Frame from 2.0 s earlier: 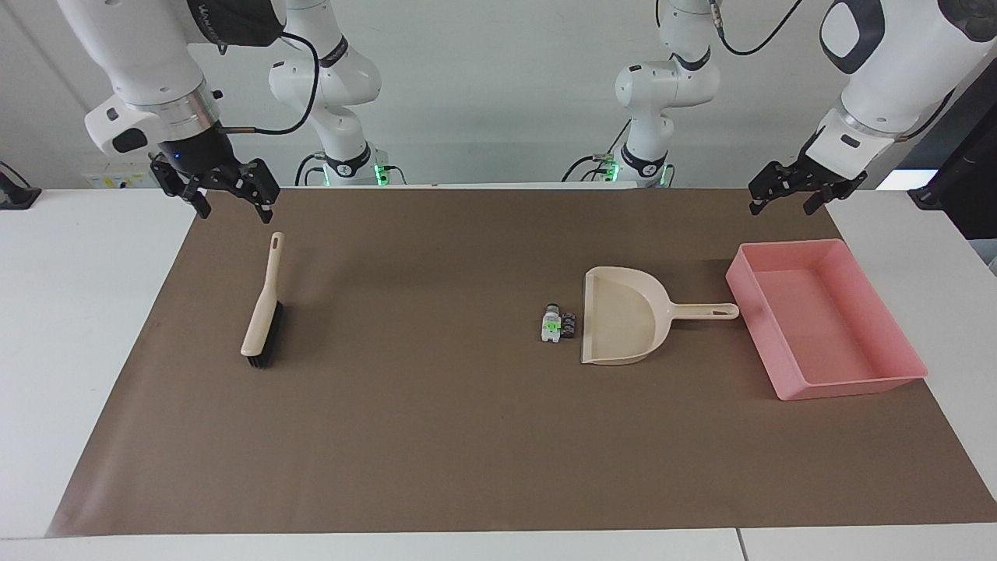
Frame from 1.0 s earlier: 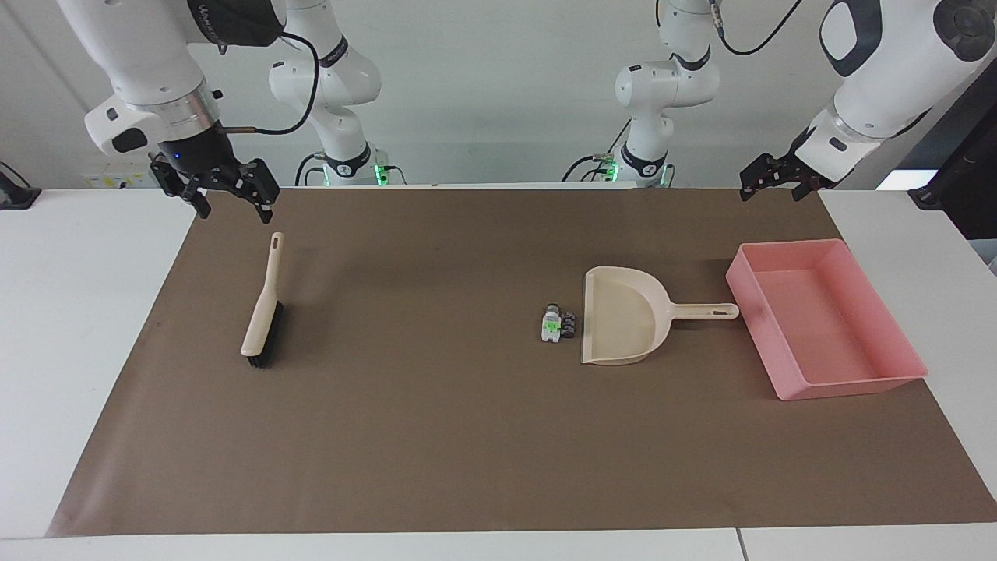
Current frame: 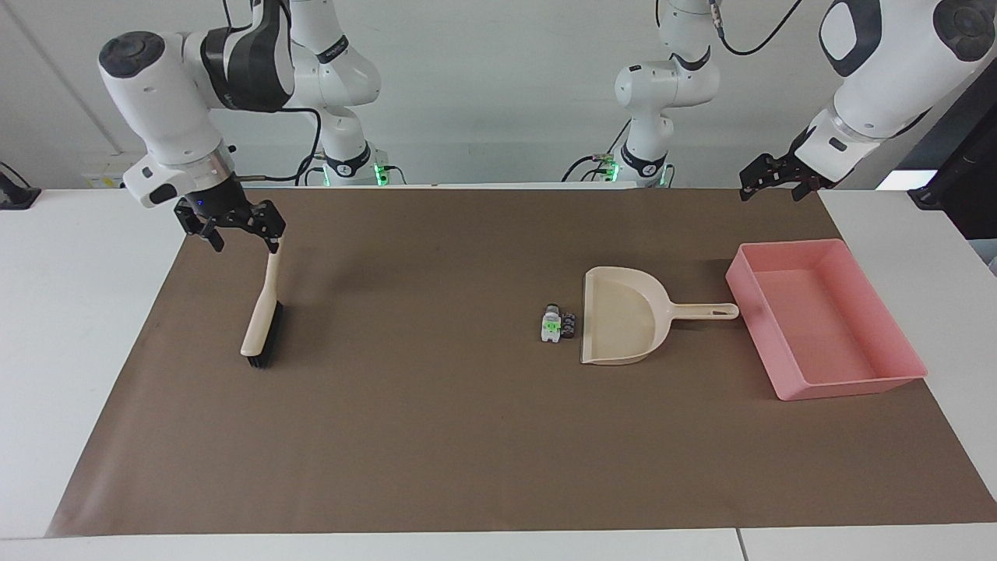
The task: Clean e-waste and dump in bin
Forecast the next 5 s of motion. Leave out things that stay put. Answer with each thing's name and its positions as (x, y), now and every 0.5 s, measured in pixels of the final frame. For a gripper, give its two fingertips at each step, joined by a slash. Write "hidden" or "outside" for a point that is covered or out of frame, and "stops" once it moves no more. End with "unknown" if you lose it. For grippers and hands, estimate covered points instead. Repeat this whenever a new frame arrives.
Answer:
beige hand brush: (263, 309) (263, 309) (263, 309) (263, 309) (266, 308) (291, 307) (351, 301) (375, 313) (405, 324) (427, 329) (480, 318)
robot's left gripper: (748, 194)/(797, 194) (748, 194)/(797, 193) (748, 194)/(797, 193) (744, 192)/(793, 192) (725, 201)/(776, 207) (716, 247)/(762, 276) (698, 276)/(723, 312) (692, 291)/(704, 326) (684, 293)/(693, 326) (688, 307)/(691, 319) (712, 298)/(714, 311)
robot's right gripper: (222, 248)/(272, 250) (237, 276)/(281, 277) (245, 275)/(286, 276) (256, 277)/(287, 277) (270, 279)/(281, 279) (289, 275)/(301, 274) (348, 265)/(361, 265) (368, 277)/(381, 276) (394, 287)/(406, 285) (412, 295)/(424, 294) (464, 282)/(475, 280)

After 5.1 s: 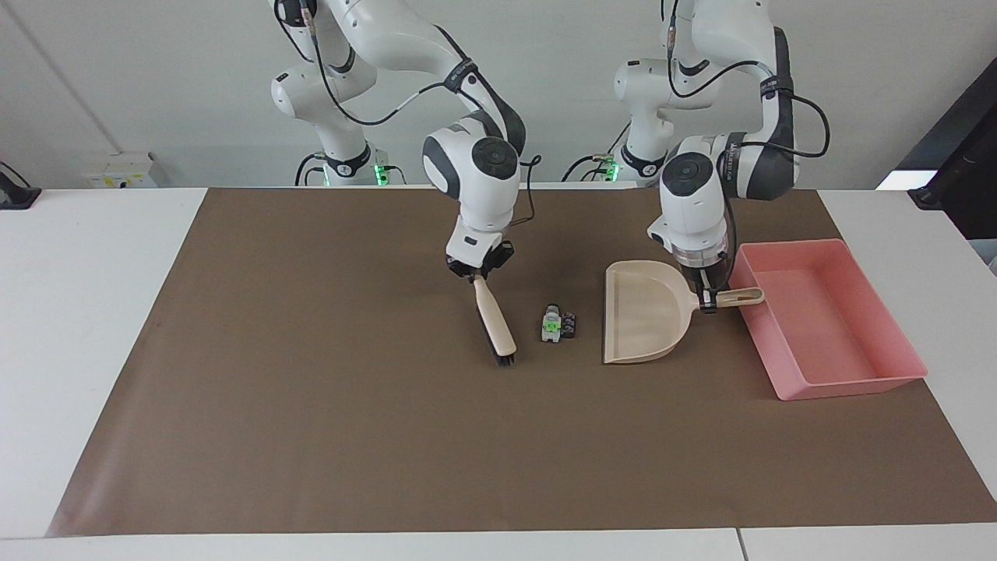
beige hand brush: (492, 315) (516, 309) (550, 300) (594, 283) (580, 276) (547, 269) (479, 276) (359, 302) (258, 321) (247, 322) (252, 315)
beige dustpan: (656, 310) (636, 307) (623, 307) (623, 307) (621, 304) (615, 302) (617, 305) (655, 308) (752, 288) (829, 281) (873, 284)
grey and green push-button switch: (551, 324) (554, 323) (574, 317) (617, 300) (613, 298) (605, 295) (609, 299) (650, 301) (750, 281) (836, 272) (883, 273)
black capacitor: (569, 326) (571, 325) (589, 319) (630, 314) (622, 312) (620, 314) (634, 324) (679, 327) (777, 308) (859, 296) (903, 294)
robot's left gripper: (709, 296)/(711, 309) (685, 289)/(688, 302) (674, 287)/(677, 299) (674, 287)/(677, 299) (675, 287)/(678, 299) (665, 291)/(667, 304) (666, 299)/(669, 312) (708, 296)/(714, 309) (812, 272)/(822, 285) (890, 253)/(902, 266) (950, 249)/(962, 261)
robot's right gripper: (472, 281)/(482, 278) (494, 274)/(504, 271) (533, 271)/(543, 268) (582, 249)/(592, 246) (558, 241)/(569, 238) (536, 236)/(546, 233) (475, 233)/(487, 232) (353, 260)/(366, 259) (249, 287)/(261, 286) (249, 290)/(261, 289) (257, 282)/(268, 282)

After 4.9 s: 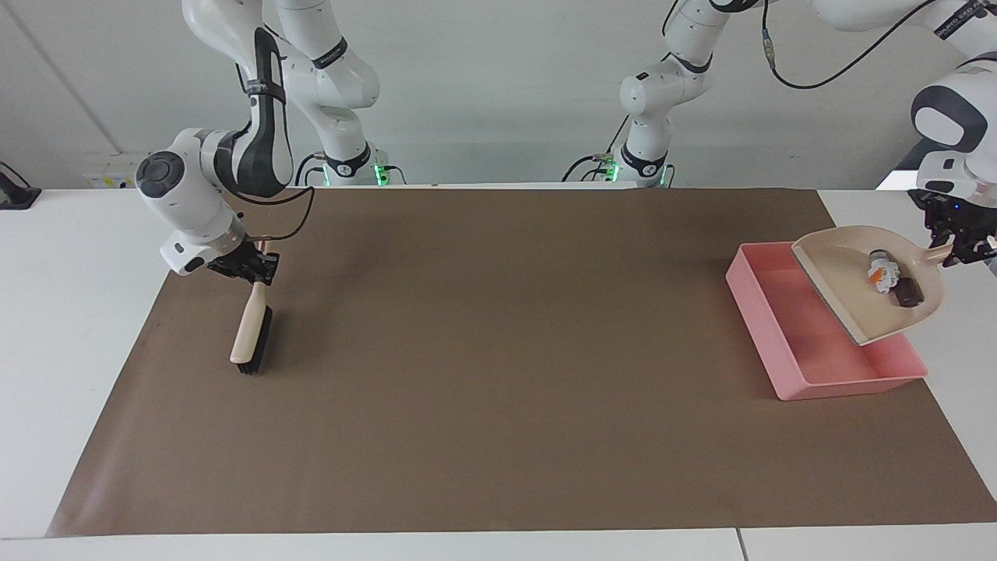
beige dustpan: (871, 282) (878, 292) (876, 295) (890, 296) (899, 284) (907, 278) (899, 282) (834, 276) (756, 294) (661, 307) (622, 311)
grey and green push-button switch: (883, 271) (881, 283) (828, 332) (818, 349) stops
robot's left gripper: (941, 247)/(953, 259) (955, 253)/(966, 266) (945, 256)/(954, 270) (967, 248)/(977, 261) (976, 227)/(988, 240) (980, 211)/(992, 224) (970, 218)/(982, 231) (906, 235)/(917, 248) (826, 267)/(835, 280) (718, 295)/(722, 307) (673, 296)/(676, 308)
robot's right gripper: (256, 283)/(267, 283) (254, 279)/(265, 279) (251, 278)/(262, 278) (250, 277)/(266, 276) (221, 284)/(268, 280) (200, 266)/(255, 266) (178, 209)/(233, 220) (206, 218)/(261, 226) (198, 215)/(252, 224) (210, 212)/(264, 219) (211, 211)/(266, 218)

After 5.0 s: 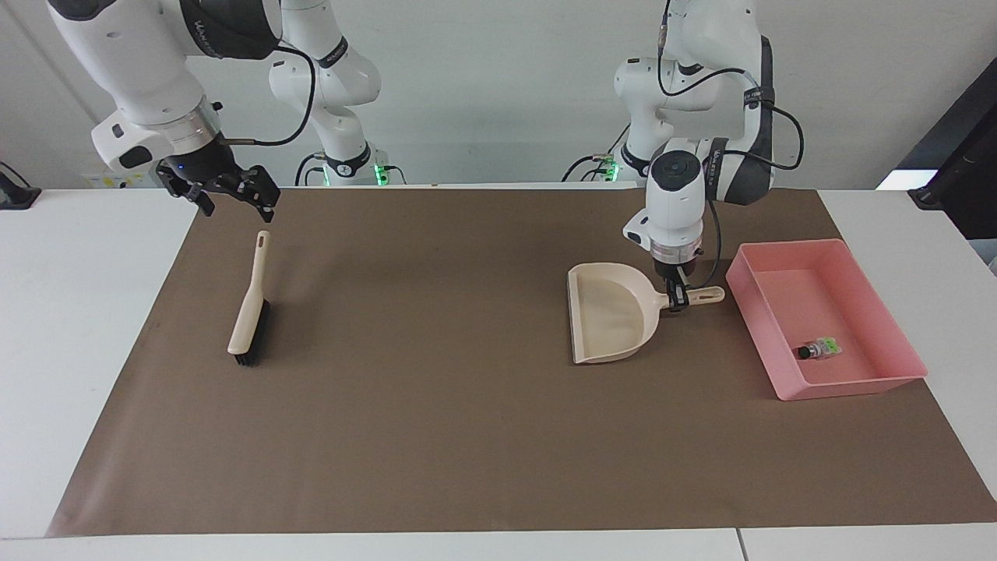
robot's left gripper: (673, 297)/(676, 308) (669, 302)/(672, 314) (676, 284)/(686, 320) (684, 285)/(703, 320) (711, 281)/(744, 313) (731, 254)/(773, 282) (737, 222)/(787, 232) (756, 203)/(808, 204) (761, 206)/(813, 206) stops

